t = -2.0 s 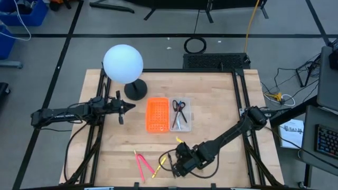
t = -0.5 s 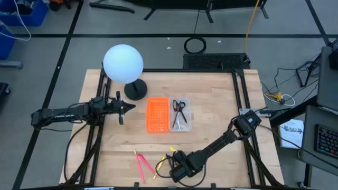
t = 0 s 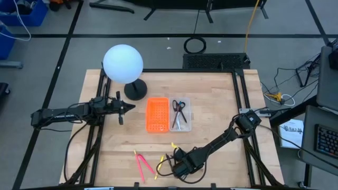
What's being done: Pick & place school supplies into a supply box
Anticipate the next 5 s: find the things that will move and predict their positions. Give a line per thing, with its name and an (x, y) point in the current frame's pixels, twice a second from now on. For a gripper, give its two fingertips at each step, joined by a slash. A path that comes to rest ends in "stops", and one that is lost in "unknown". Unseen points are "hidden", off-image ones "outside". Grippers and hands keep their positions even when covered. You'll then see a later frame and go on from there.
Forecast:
robot's right gripper: (191, 162)/(194, 157) (193, 159)/(194, 159) (190, 156)/(191, 155) (182, 128)/(183, 128) (179, 111)/(179, 111) (181, 116)/(181, 116) (183, 117)/(183, 117) (180, 116)/(184, 115) (179, 111)/(183, 109) (185, 112)/(185, 112) (204, 109)/(204, 109)

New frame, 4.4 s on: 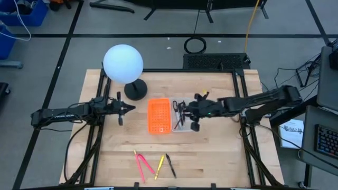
robot's left gripper: (136, 107)/(136, 108) (136, 110)/(136, 111) (136, 110)/(136, 111) (130, 104)/(130, 104) (125, 109)/(125, 109) (126, 143)/(126, 143) (129, 150)/(131, 150) (132, 153)/(138, 153) (133, 153)/(137, 153) (133, 153)/(138, 153) (134, 152)/(135, 152)
robot's right gripper: (182, 113)/(182, 111) (201, 109)/(201, 109) (208, 112)/(208, 112) (207, 114)/(207, 114) (207, 116)/(207, 116) (208, 122)/(208, 122) stops

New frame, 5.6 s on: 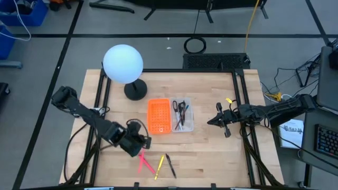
long pink pen: (142, 156) (162, 134) (173, 116) (181, 113) (180, 113) (181, 115) (181, 117) stops
robot's left gripper: (146, 140)/(147, 140) (166, 118)/(167, 119) (175, 105)/(175, 105) (184, 99)/(184, 99) (182, 100)/(182, 100) (179, 102)/(179, 103) (178, 100)/(182, 101) (163, 100)/(163, 101) (136, 107)/(136, 107) (137, 108)/(137, 108) (131, 116)/(131, 116)
robot's right gripper: (207, 123)/(207, 123) (207, 123)/(207, 123) (207, 123)/(207, 123) (207, 123)/(207, 123) (207, 123)/(207, 123) (207, 123)/(207, 123) (207, 123)/(207, 123) (207, 123)/(207, 123) (207, 123)/(207, 123) (208, 120)/(208, 120) (206, 116)/(206, 116)

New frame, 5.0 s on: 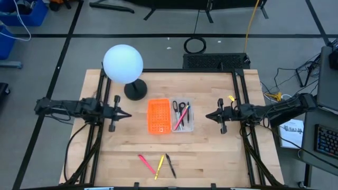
robot's right gripper: (206, 116)/(206, 116) (202, 117)/(202, 117) (184, 139)/(184, 139) (171, 164)/(171, 164) (168, 162)/(174, 159) (167, 166)/(172, 162) (173, 167)/(178, 163) (180, 161)/(185, 158) (182, 161)/(186, 158) (185, 160)/(187, 157) (182, 161)/(184, 158)

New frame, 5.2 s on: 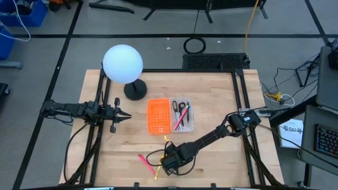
black pen: (174, 165) hidden hidden hidden (182, 121) (188, 116) (185, 115) (180, 113) (177, 113) (175, 114) (173, 115)
robot's right gripper: (183, 161)/(185, 158) (184, 159)/(184, 158) (178, 151)/(178, 151) (172, 141)/(172, 140) (180, 117)/(180, 117) (186, 116)/(186, 116) (189, 110)/(190, 110) (181, 110)/(181, 110) (174, 113)/(174, 113) (173, 113)/(174, 113) (174, 107)/(176, 107)

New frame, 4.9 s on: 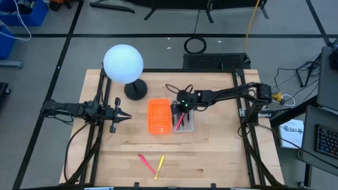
robot's left gripper: (132, 116)/(132, 118) (132, 117)/(132, 118) (132, 115)/(132, 117) (132, 114)/(132, 114) (132, 105)/(132, 105) (136, 112)/(137, 112) (144, 130)/(144, 130) (152, 150)/(153, 150) (147, 161)/(147, 161) (147, 163)/(148, 166) (152, 159)/(148, 165)
robot's right gripper: (174, 111)/(176, 111) (187, 97)/(188, 96) (201, 109)/(201, 109) (208, 116)/(208, 116) (208, 119)/(208, 119) (208, 119)/(208, 119) (209, 118)/(209, 118) (215, 125)/(215, 125) stops

